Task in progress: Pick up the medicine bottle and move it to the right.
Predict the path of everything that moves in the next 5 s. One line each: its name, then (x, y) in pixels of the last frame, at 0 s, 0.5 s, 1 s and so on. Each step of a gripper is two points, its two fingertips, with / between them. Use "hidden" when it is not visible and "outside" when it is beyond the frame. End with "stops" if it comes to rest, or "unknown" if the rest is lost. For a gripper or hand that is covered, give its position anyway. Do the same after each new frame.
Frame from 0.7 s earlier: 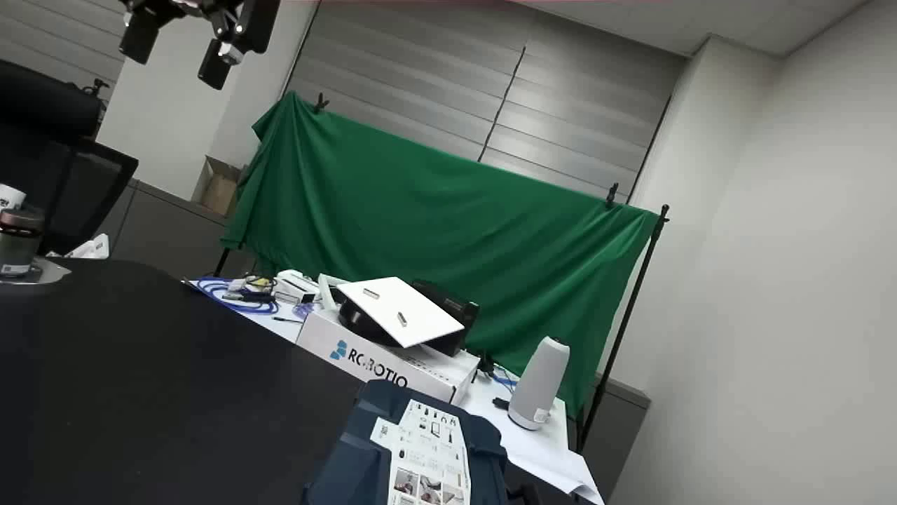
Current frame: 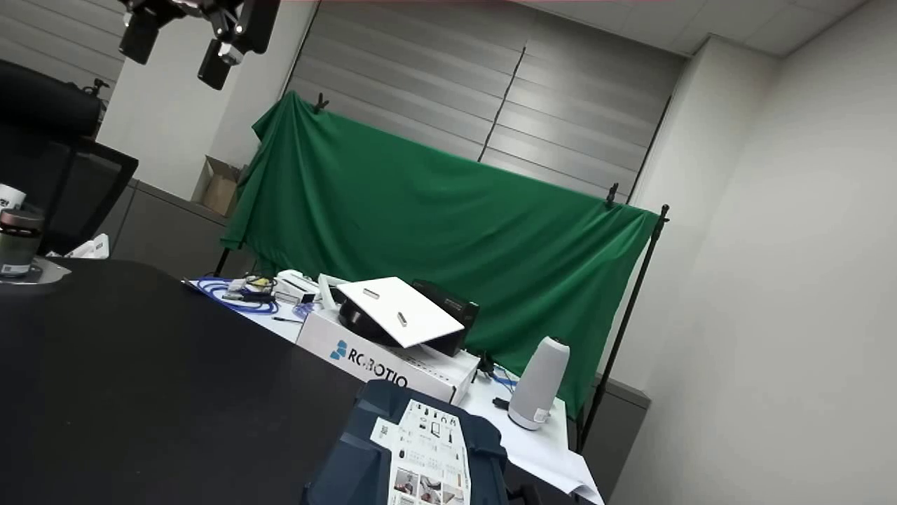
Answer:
gripper: (210, 83)/(139, 59) (211, 84)/(140, 60) (258, 123)/(200, 104) (209, 124)/(155, 107) (131, 106)/(67, 88) (134, 108)/(72, 91) (146, 132)/(86, 118) (142, 180)/(88, 168) (94, 183)/(34, 170) (80, 188)/(18, 175) (82, 192)/(20, 180)

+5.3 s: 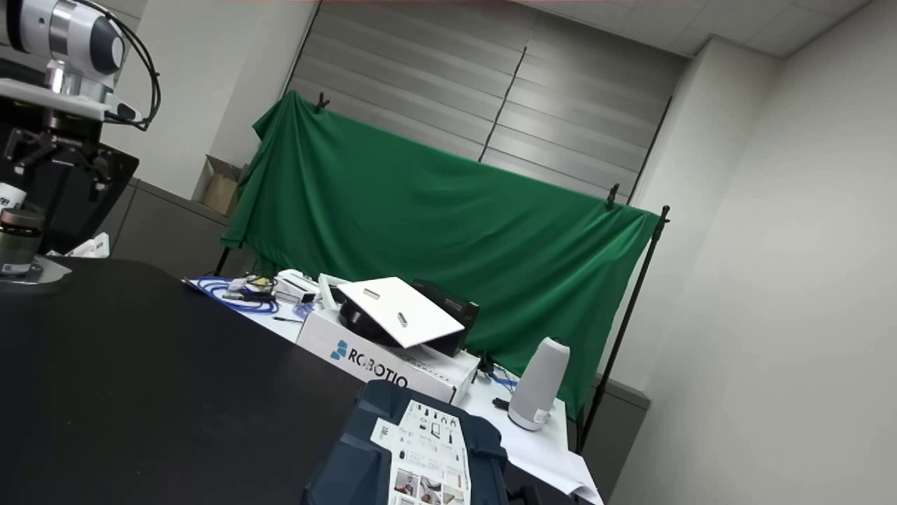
brown medicine bottle: (17, 241) (17, 241) (17, 241) (17, 241) (20, 240) (52, 230) (110, 235) (172, 259) (208, 297) (193, 362) (175, 394)
gripper: (90, 200)/(30, 189) (81, 208)/(20, 194) (61, 212)/outside (58, 221)/outside (47, 225)/(6, 215) (67, 214)/(27, 205) (146, 208)/(112, 201) (211, 234)/(180, 228) (236, 272)/(204, 265) (223, 347)/(185, 338) (209, 373)/(162, 361)

